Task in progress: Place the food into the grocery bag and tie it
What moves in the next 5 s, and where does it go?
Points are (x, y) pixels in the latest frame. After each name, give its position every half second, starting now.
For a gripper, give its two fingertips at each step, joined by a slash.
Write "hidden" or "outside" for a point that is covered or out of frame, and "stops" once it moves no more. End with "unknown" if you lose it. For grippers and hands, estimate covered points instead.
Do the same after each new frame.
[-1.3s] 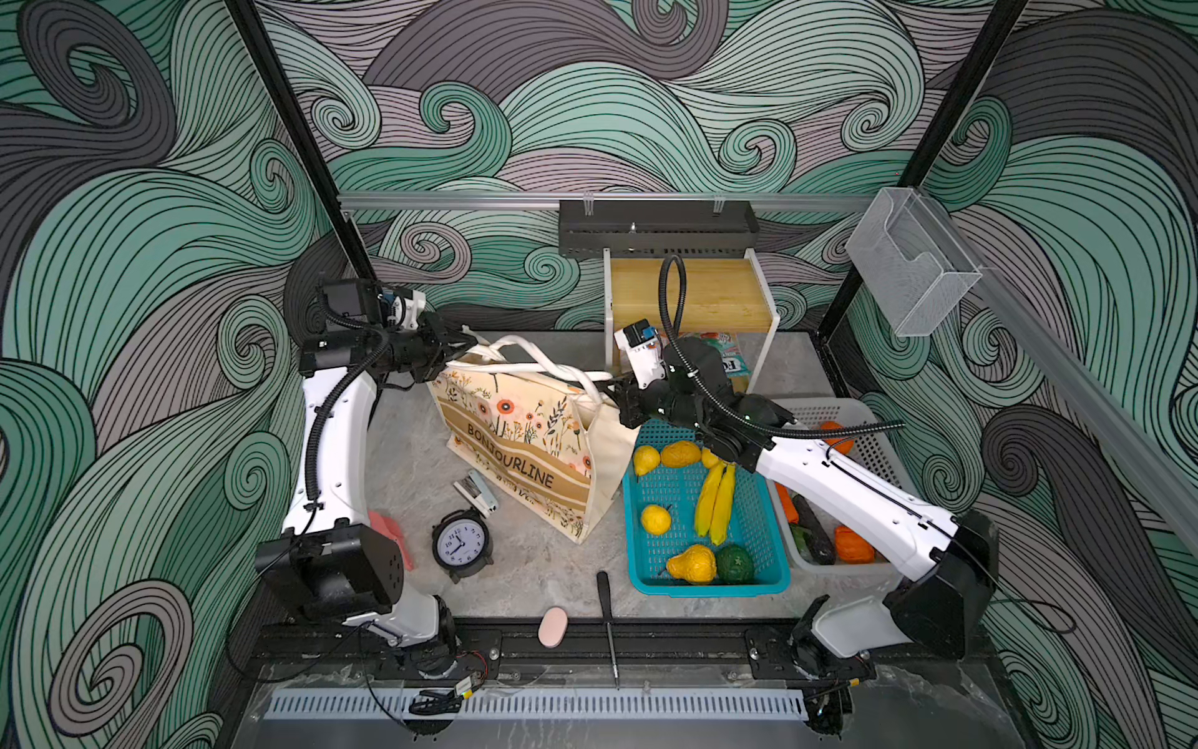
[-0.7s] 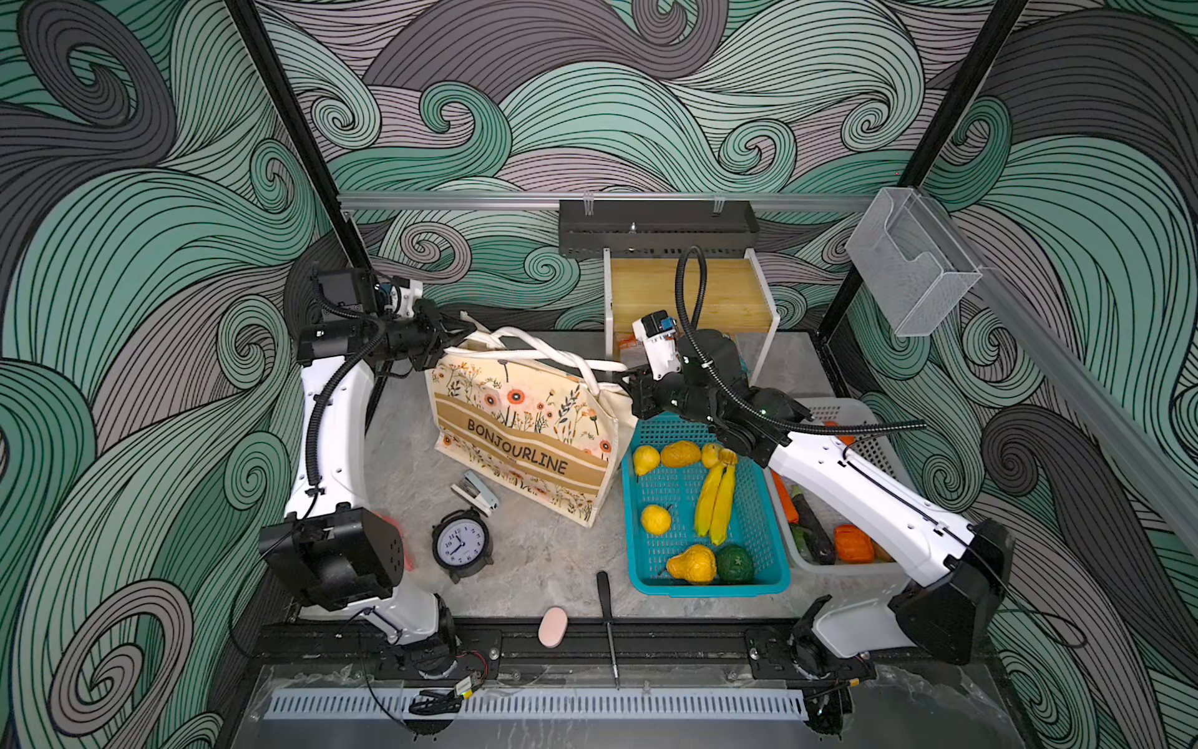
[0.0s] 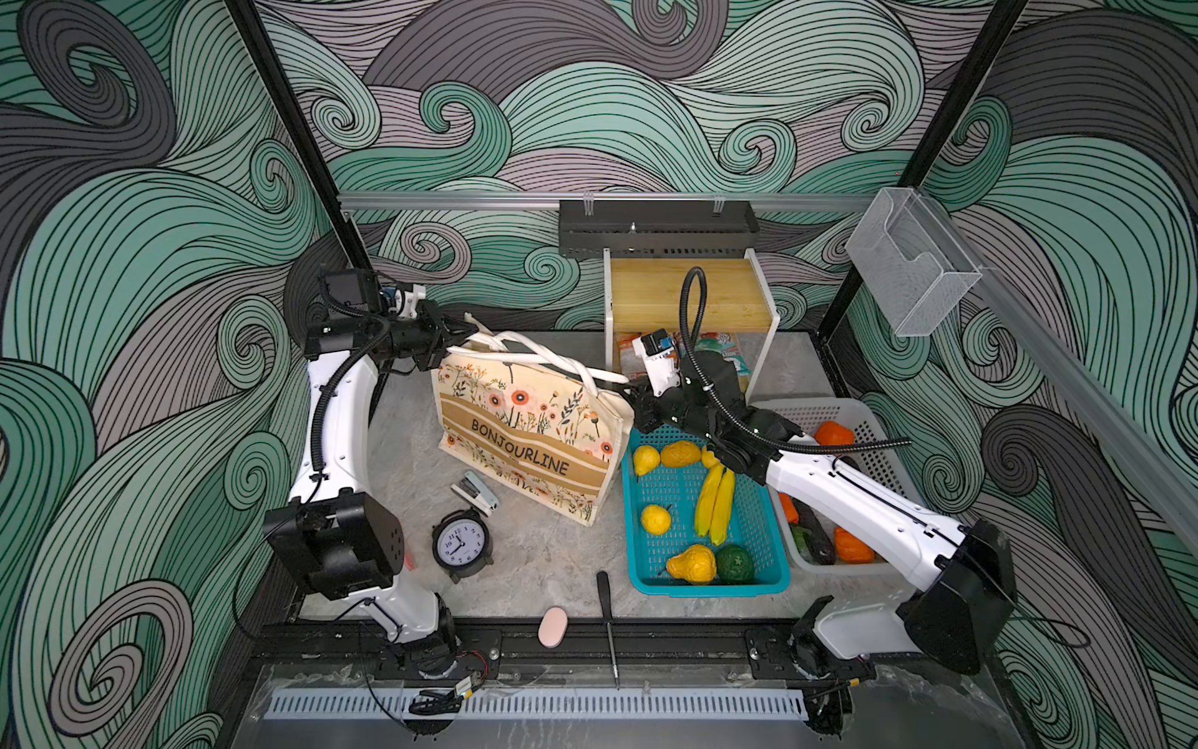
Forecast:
robot's left gripper: (469, 330)/(470, 328) (466, 335)/(467, 333) (430, 340)/(441, 319) (459, 351)/(481, 327) (414, 367)/(446, 342) (428, 459)/(465, 435) (405, 447)/(447, 423) (409, 455)/(452, 436) (421, 450)/(462, 436) (438, 434)/(479, 428) (444, 435)/(485, 431)
robot's right gripper: (624, 387)/(627, 386) (621, 381)/(624, 380) (620, 390)/(623, 389) (610, 395)/(623, 388) (615, 400)/(660, 375) (708, 430)/(758, 420) (741, 430)/(790, 436) (762, 431)/(810, 439) (762, 419)/(809, 428) (751, 411)/(798, 416) (751, 410)/(797, 415)

